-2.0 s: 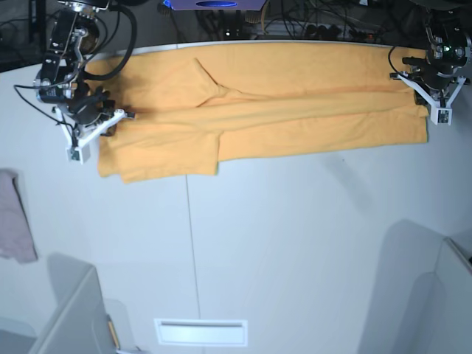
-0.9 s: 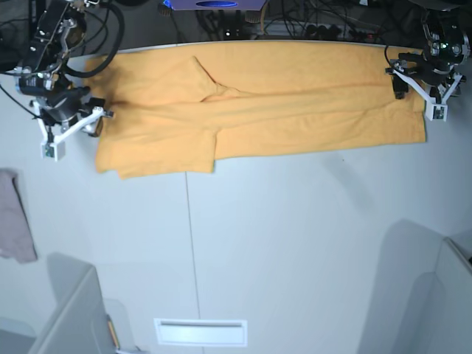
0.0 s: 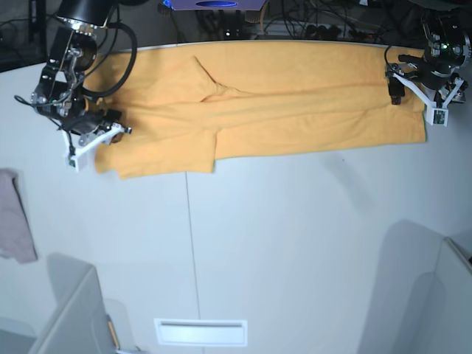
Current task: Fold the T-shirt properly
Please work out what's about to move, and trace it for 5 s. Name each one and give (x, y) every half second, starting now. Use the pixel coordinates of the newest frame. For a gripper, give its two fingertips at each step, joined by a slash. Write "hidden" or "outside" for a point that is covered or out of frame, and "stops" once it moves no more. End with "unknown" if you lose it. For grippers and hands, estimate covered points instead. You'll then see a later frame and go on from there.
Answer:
orange T-shirt: (252, 106) (252, 106) (252, 106) (253, 105) (253, 105) (253, 105) (256, 122) (259, 153) (257, 160) stops
robot's left gripper: (430, 103)/(393, 100) (440, 92)/(405, 94) (439, 90)/(405, 92) (440, 90)/(405, 92) (440, 89)/(405, 91) (413, 99)/(413, 99) (404, 107)/(403, 107) (400, 156)/(400, 156) (406, 176)/(406, 176) (448, 151)/(436, 157) (439, 150)/(409, 160)
robot's right gripper: (117, 142)/(107, 138) (108, 139)/(107, 139) (116, 127)/(116, 127) (109, 112)/(109, 112) (109, 111)/(109, 111) (111, 122)/(106, 121) (132, 118)/(132, 118) (133, 164)/(133, 164) (129, 188)/(129, 188) (121, 175)/(121, 175) (121, 175)/(121, 175)

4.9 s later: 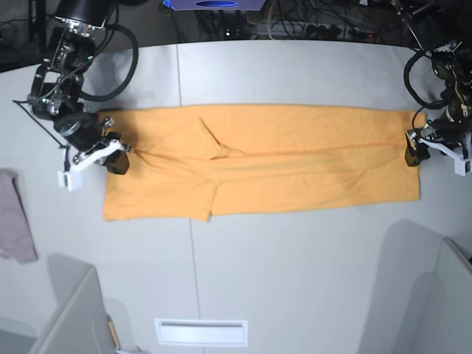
orange T-shirt: (257, 160) (257, 160) (260, 160) (269, 160) (258, 160) (250, 160) (242, 161) (235, 161) (230, 161) stops
robot's left gripper: (440, 151)/(410, 161) (426, 157)/(397, 165) (413, 159)/(411, 159) (428, 172)/(426, 172) (382, 168)/(379, 168) (307, 160)/(304, 160) (277, 172)/(275, 172) (271, 174)/(268, 173) (256, 170)/(254, 170) (257, 171)/(254, 170) (261, 169)/(230, 164)
robot's right gripper: (121, 175)/(121, 175) (121, 175)/(121, 175) (122, 174)/(121, 174) (123, 168)/(123, 168) (123, 170)/(123, 170) (127, 169)/(127, 169) (128, 164)/(128, 164) (128, 168)/(128, 168) (127, 172)/(127, 172) stops

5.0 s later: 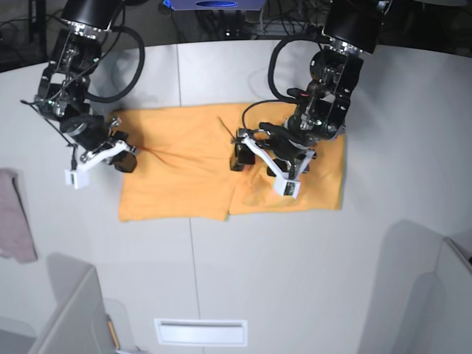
robot's left gripper: (261, 169)/(230, 164) (201, 161)/(170, 148) (249, 195)/(248, 195) (282, 170)/(282, 170) (224, 131)/(224, 131) (330, 161)/(330, 161) (426, 137)/(426, 138) (426, 140)/(426, 140) (403, 136)/(403, 136) (382, 146)/(381, 146) (357, 147)/(356, 147)
robot's right gripper: (127, 173)/(127, 173) (127, 173)/(127, 173) (127, 173)/(127, 173) (127, 172)/(127, 172) (124, 174)/(124, 174) (95, 188)/(94, 187) (105, 186)/(93, 168) (127, 183)/(112, 171) (154, 174)/(143, 166) (159, 168)/(147, 160) (159, 163)/(158, 162)

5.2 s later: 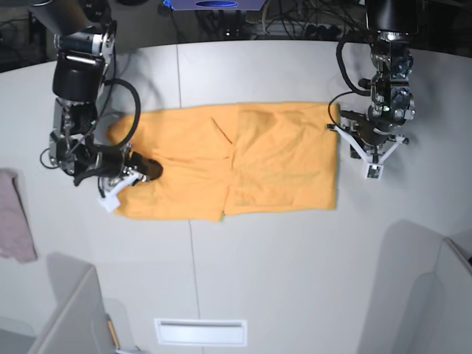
orange T-shirt: (226, 161) (202, 164) (217, 168) (226, 174) (234, 173) (239, 173) stops
robot's left gripper: (348, 149)/(348, 149) (306, 164)/(305, 164) (294, 166)/(294, 166) (289, 162)/(288, 162) (288, 162)/(288, 162) (288, 161)/(287, 161) (295, 146)/(295, 146) (366, 149)/(366, 149) (380, 142)/(380, 142) (397, 141)/(397, 141) (402, 132)/(401, 132)
robot's right gripper: (154, 168)/(153, 167) (130, 171)/(129, 171) (161, 188)/(159, 188) (198, 204)/(196, 205) (226, 197)/(224, 198) (252, 183)/(250, 184) (252, 184)/(249, 184) (274, 184)/(241, 190) (311, 173)/(279, 188) (273, 222)/(263, 225) (224, 201)/(224, 201)

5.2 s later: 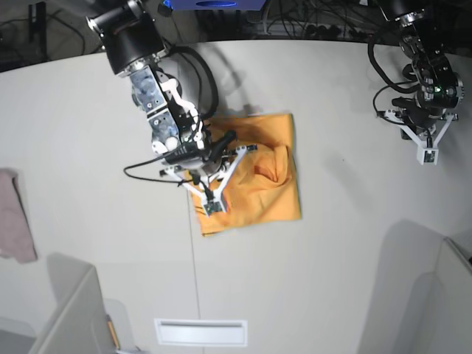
robot's left gripper: (402, 134)/(401, 134) (402, 134)/(402, 134) (402, 134)/(402, 134) (402, 134)/(402, 134) (402, 134)/(402, 134) (402, 134)/(402, 134) (401, 134)/(401, 134) (400, 136)/(399, 136) (340, 142)/(337, 141) (328, 156)/(294, 150) (307, 160)/(278, 172)
robot's right gripper: (224, 182)/(223, 182) (256, 158)/(255, 158) (255, 164)/(255, 164) (224, 187)/(224, 187) (275, 209)/(274, 209) (309, 211)/(309, 211) (271, 198)/(271, 198) (306, 186)/(306, 186) (213, 209)/(213, 209) (167, 180)/(167, 180) (168, 172)/(168, 172)

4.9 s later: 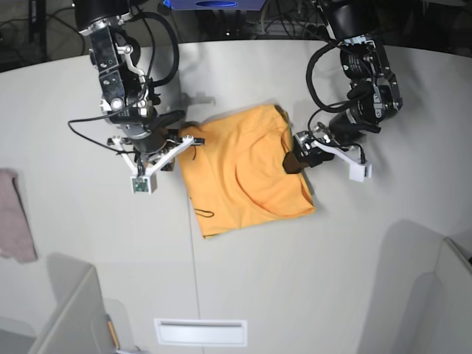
orange T-shirt: (243, 173) (243, 173) (244, 171) (244, 164) (239, 146) (231, 138) (222, 132) (226, 132) (227, 140) (229, 145) (229, 145)
robot's left gripper: (314, 158)/(285, 167) (287, 165)/(258, 181) (284, 167)/(265, 177) (281, 161)/(279, 163) (276, 157)/(272, 157) (252, 146)/(249, 144) (232, 168)/(231, 163) (224, 162)/(225, 158) (224, 165)/(225, 161) (221, 214)/(221, 167) (221, 243)/(213, 198)
robot's right gripper: (168, 172)/(168, 172) (168, 170)/(168, 170) (156, 170)/(156, 170) (157, 170)/(157, 170) (113, 155)/(113, 155) (84, 123)/(84, 123) (81, 110)/(81, 110) (86, 115)/(86, 115) (86, 120)/(85, 120) (90, 119)/(90, 119) (90, 118)/(90, 118)

